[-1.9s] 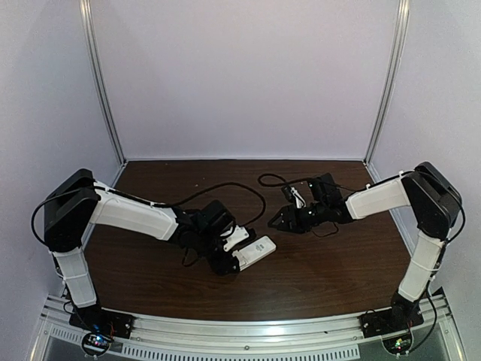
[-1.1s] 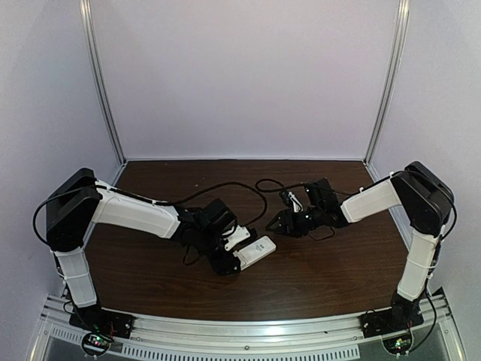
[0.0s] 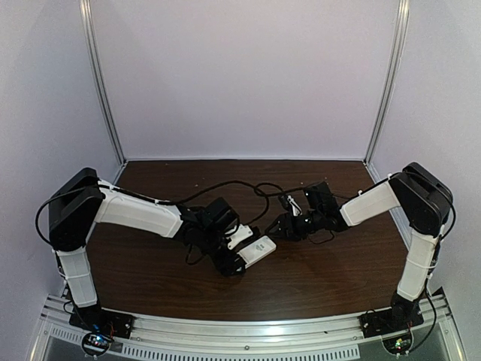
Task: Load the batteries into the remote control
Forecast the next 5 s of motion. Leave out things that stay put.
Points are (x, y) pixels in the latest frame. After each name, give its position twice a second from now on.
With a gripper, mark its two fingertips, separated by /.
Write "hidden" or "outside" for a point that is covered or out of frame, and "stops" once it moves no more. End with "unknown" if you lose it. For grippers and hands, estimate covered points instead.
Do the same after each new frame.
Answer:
robot's left gripper: (233, 255)/(244, 272) (225, 234)/(237, 249) (214, 248)/(225, 258) (206, 252)/(216, 259) (207, 254)/(214, 259) (209, 255)/(216, 260) (216, 264)/(221, 268) (225, 255)/(232, 258) (229, 256)/(235, 258) (233, 255)/(238, 256) (234, 254)/(238, 255)
robot's right gripper: (265, 233)/(273, 235) (266, 234)/(273, 236) (256, 228)/(263, 228) (244, 246)/(247, 245) (235, 260)/(237, 259) (239, 263)/(241, 262) (239, 261)/(241, 260) (239, 260)/(240, 260) (239, 259)/(241, 258) stops

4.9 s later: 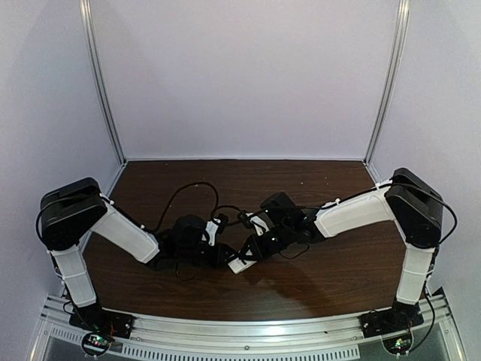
robot's left gripper: (233, 254)/(238, 255) (234, 254)/(238, 255) (228, 255)/(234, 257) (213, 255)/(218, 257) (220, 271)/(225, 273) (228, 269)/(232, 270) (230, 269)/(233, 270) (230, 269)/(233, 270) (231, 268)/(234, 269) stops
robot's right gripper: (239, 257)/(241, 256) (238, 260)/(240, 259) (238, 261)/(239, 260) (238, 261)/(239, 260) (238, 261)/(239, 260) (238, 261)/(239, 260) (240, 257)/(243, 256) (260, 234)/(268, 233) (272, 235)/(280, 233) (270, 240)/(276, 238) (269, 240)/(274, 239)

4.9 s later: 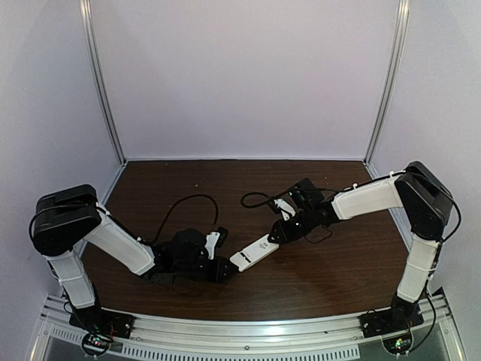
robot's left gripper: (234, 268)/(238, 269) (235, 268)/(239, 269) (236, 267)/(239, 268) (236, 266)/(241, 268) (229, 256)/(238, 259) (229, 246)/(242, 254) (231, 250)/(242, 257) (230, 254)/(240, 259) (233, 253)/(239, 257) stops
robot's right gripper: (269, 240)/(274, 239) (268, 240)/(273, 239) (267, 241)/(271, 239) (266, 242)/(271, 240) (266, 234)/(272, 231) (266, 228)/(272, 227) (263, 234)/(267, 234) (256, 243)/(260, 243) (254, 244)/(258, 244) (254, 246)/(258, 246) (255, 251)/(259, 250)

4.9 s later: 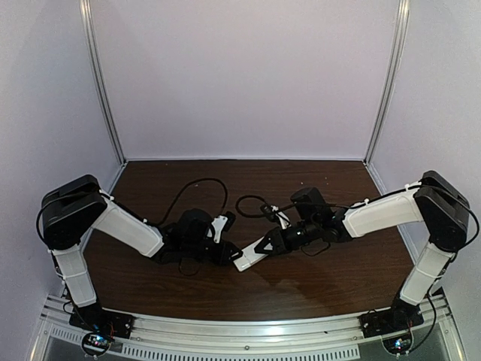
white battery cover: (241, 262) (241, 262) (241, 262) (241, 262) (241, 262) (241, 262) (228, 267) (216, 272) stops
robot's left gripper: (236, 252)/(241, 254) (235, 251)/(240, 252) (229, 251)/(238, 255) (225, 252)/(240, 263) (223, 241)/(234, 263) (240, 248)/(243, 256) (243, 249)/(245, 253) (236, 244)/(241, 253) (210, 231)/(230, 249) (202, 265)/(220, 282) (211, 264)/(223, 277)
robot's right gripper: (255, 251)/(259, 250) (255, 252)/(259, 252) (255, 250)/(259, 250) (256, 250)/(260, 250) (257, 247)/(261, 246) (259, 243)/(262, 243) (261, 243)/(263, 243) (263, 243)/(265, 243) (260, 232)/(266, 232) (271, 236)/(279, 235) (271, 238)/(280, 236)

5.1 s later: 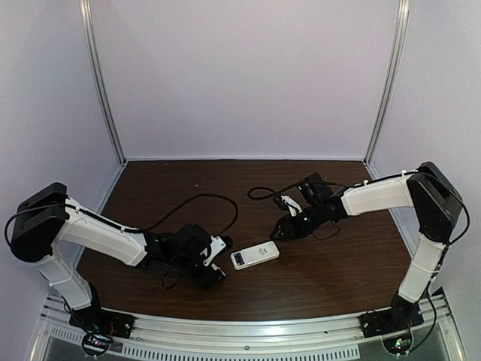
white battery cover: (214, 273) (212, 274) (212, 275) (223, 269) (227, 264) (230, 263) stops
robot's left gripper: (212, 265)/(224, 280) (211, 268)/(221, 281) (210, 268)/(218, 284) (223, 262)/(231, 278) (227, 257)/(234, 271) (229, 256)/(237, 271) (231, 257)/(238, 271) (230, 257)/(238, 271) (231, 257)/(238, 271) (230, 258)/(238, 273) (222, 261)/(231, 277)
robot's right gripper: (271, 239)/(279, 237) (266, 245)/(273, 243) (261, 242)/(266, 240) (258, 243)/(264, 241) (262, 228)/(268, 227) (261, 222)/(266, 223) (255, 226)/(258, 227) (239, 244)/(241, 245) (235, 255)/(236, 256) (232, 260)/(233, 260) (232, 261)/(234, 261)

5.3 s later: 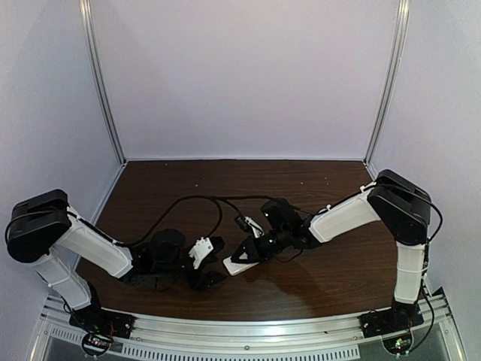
robot's left gripper: (218, 260)/(226, 277) (216, 253)/(224, 272) (215, 253)/(221, 273) (215, 255)/(219, 275) (219, 263)/(221, 282) (218, 261)/(221, 282) (218, 261)/(221, 282) (218, 263)/(220, 282) (230, 261)/(231, 277) (236, 267)/(236, 279) (238, 271)/(238, 277)
robot's right gripper: (232, 260)/(235, 260) (238, 240)/(243, 240) (264, 239)/(273, 238) (259, 241)/(264, 240) (244, 237)/(251, 235) (267, 248)/(278, 246) (263, 256)/(274, 256) (248, 246)/(257, 246) (249, 233)/(258, 233) (243, 229)/(251, 228) (243, 232)/(250, 231)

